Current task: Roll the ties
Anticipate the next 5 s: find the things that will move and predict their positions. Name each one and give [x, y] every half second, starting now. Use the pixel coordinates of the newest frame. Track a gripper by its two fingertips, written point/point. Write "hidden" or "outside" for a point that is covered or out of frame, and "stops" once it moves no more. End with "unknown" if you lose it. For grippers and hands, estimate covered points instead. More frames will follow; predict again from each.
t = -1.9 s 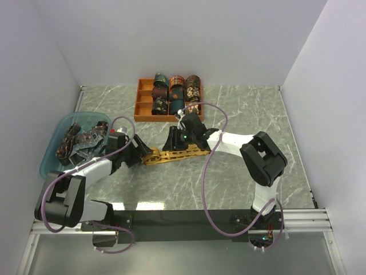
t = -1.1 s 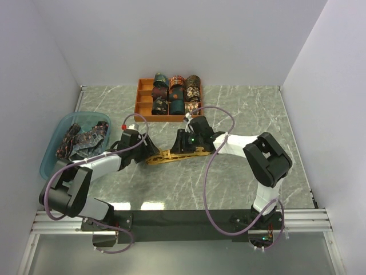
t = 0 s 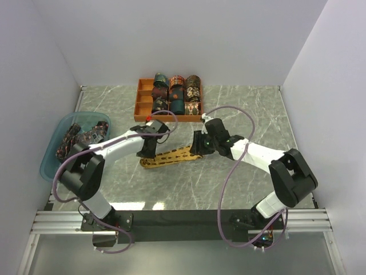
robot's left gripper: [142, 156]/[147, 157] [149, 158]/[156, 161] [151, 155]/[162, 159] [156, 152]/[170, 154] [151, 141]/[169, 139] [129, 159]/[145, 150] [134, 162]/[149, 154] [141, 164]/[154, 156] [146, 165]/[157, 158] [150, 165]/[160, 159] [155, 164]/[160, 161]
robot's right gripper: [190, 151]/[198, 150] [199, 150]/[206, 149] [200, 151]/[208, 150] [196, 152]/[203, 151] [177, 155]/[184, 153] [157, 155]/[166, 153] [157, 160]/[165, 158] [161, 160]/[167, 158] [162, 160]/[167, 158] stops

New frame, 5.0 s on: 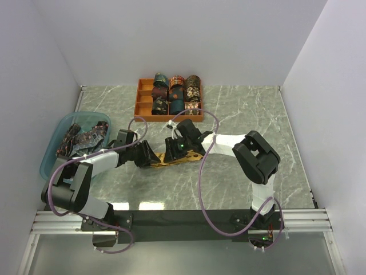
yellow patterned tie: [175, 158] [176, 157] [176, 157] [175, 157] [172, 156] [167, 154] stops
robot's left gripper: [155, 164]/[160, 161] [157, 163]/[159, 162] [157, 164]/[159, 162] [154, 162]/[156, 161] [150, 158]/[153, 157] [141, 156]/[144, 155] [142, 151]/[145, 152] [150, 152]/[157, 154] [157, 153]/[169, 156] [157, 147]/[175, 150] [138, 145]/[155, 141]
robot's right gripper: [164, 161]/[169, 160] [177, 149]/[183, 148] [186, 149]/[192, 151] [187, 151]/[193, 153] [188, 151]/[193, 153] [196, 146]/[207, 148] [205, 156]/[218, 157] [207, 160]/[220, 160] [206, 160]/[218, 161] [203, 159]/[214, 159] [194, 154]/[204, 154]

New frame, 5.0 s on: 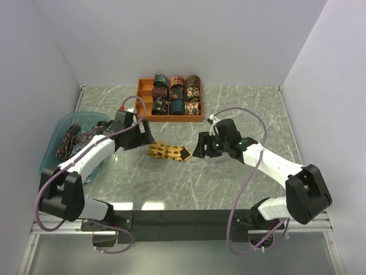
robot's left gripper: [138, 146]/[154, 141] [142, 149]/[156, 146] [147, 151]/[160, 148] [155, 150]/[163, 149] [158, 150]/[164, 150] [150, 149]/[156, 149] [150, 146]/[155, 148] [157, 147]/[167, 151] [164, 151]/[177, 155] [171, 151]/[186, 155] [165, 143]/[184, 145]
robot's right gripper: [193, 154]/[203, 153] [188, 155]/[198, 154] [186, 155]/[196, 153] [186, 156]/[196, 154] [188, 159]/[198, 157] [193, 159]/[203, 157] [198, 163]/[208, 160] [199, 165]/[210, 163] [201, 167]/[211, 165] [201, 164]/[211, 161] [198, 162]/[208, 159]

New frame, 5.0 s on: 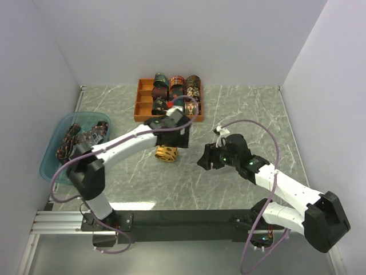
robot's left gripper: [163, 142]/[183, 144] [131, 144]/[149, 139] [120, 149]/[138, 143] [119, 148]/[137, 142] [119, 148]/[137, 142] [120, 148]/[137, 142] [120, 148]/[138, 142] [126, 148]/[143, 142] [143, 148]/[157, 142] [150, 152]/[163, 147] [152, 154]/[166, 149]
robot's right gripper: [197, 162]/[207, 159] [178, 152]/[189, 143] [164, 150]/[172, 136] [162, 157]/[169, 142] [164, 163]/[170, 148] [163, 161]/[168, 150] [164, 159]/[167, 152] [161, 160]/[167, 146] [176, 144]/[187, 139] [171, 147]/[180, 149] [172, 149]/[178, 151]

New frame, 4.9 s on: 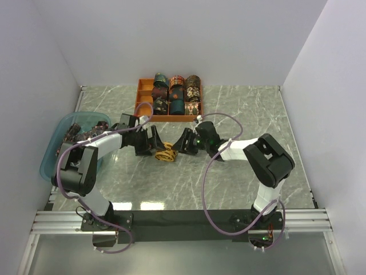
yellow patterned tie: [166, 152] [166, 154] [166, 154] [167, 154] [168, 154] [165, 143] [154, 110] [141, 90] [142, 103] [142, 107] [143, 109]
robot's left gripper: [152, 154]/[165, 149] [156, 155]/[169, 150] [159, 154]/[171, 150] [161, 154]/[173, 152] [165, 155]/[171, 153] [165, 151]/[170, 149] [150, 108]/[157, 106] [136, 90]/[141, 87] [139, 105]/[144, 102] [138, 111]/[143, 108] [141, 111]/[148, 109]
robot's right gripper: [172, 148]/[178, 150] [172, 152]/[177, 155] [172, 153]/[177, 155] [173, 153]/[177, 155] [173, 153]/[177, 155] [188, 145]/[201, 146] [209, 155]/[225, 153] [211, 155]/[227, 153] stops

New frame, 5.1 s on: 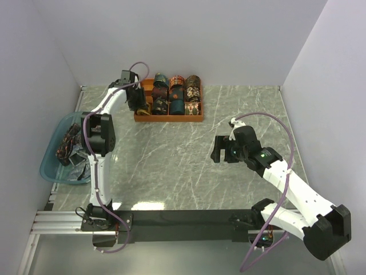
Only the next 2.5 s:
robot's left gripper: [141, 111]/[148, 109] [141, 111]/[149, 110] [136, 109]/[151, 106] [116, 94]/[136, 87] [75, 135]/[95, 124] [64, 159]/[80, 148]
robot's right gripper: [212, 156]/[229, 155] [212, 155]/[229, 155] [216, 155]/[233, 154] [242, 144]/[262, 145] [270, 153]/[290, 155] [264, 151]/[286, 152]

